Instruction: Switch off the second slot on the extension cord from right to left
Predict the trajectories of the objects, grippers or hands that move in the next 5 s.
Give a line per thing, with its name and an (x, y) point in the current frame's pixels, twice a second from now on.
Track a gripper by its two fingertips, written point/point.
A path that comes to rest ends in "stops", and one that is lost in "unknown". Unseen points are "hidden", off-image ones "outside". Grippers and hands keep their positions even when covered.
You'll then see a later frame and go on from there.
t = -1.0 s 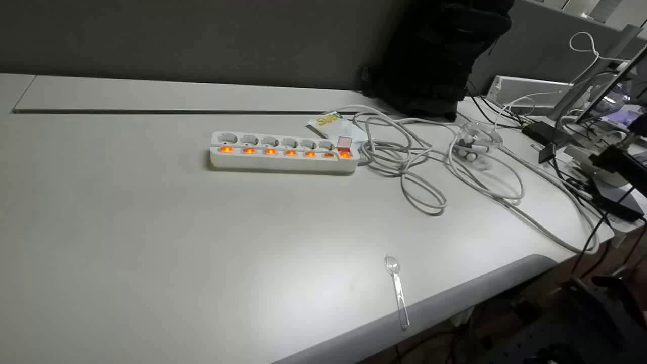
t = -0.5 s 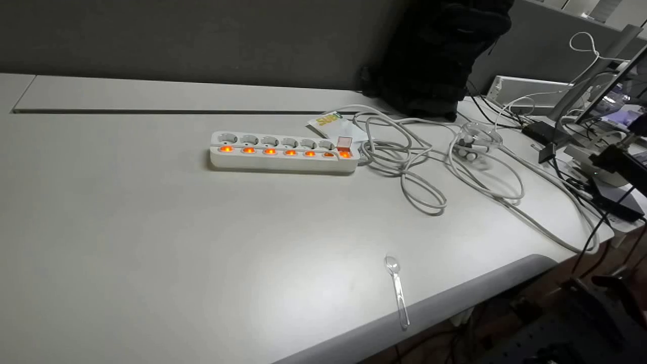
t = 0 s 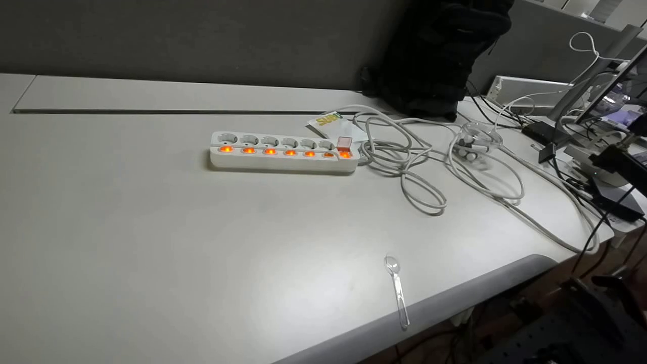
gripper: outside outside outside (381, 32)/(377, 31) (360, 78)/(359, 78) (356, 86)/(355, 86) (344, 106)/(343, 106) (329, 134)/(328, 134) (320, 144)/(320, 144) (314, 150)/(314, 150) (310, 154)/(310, 154)

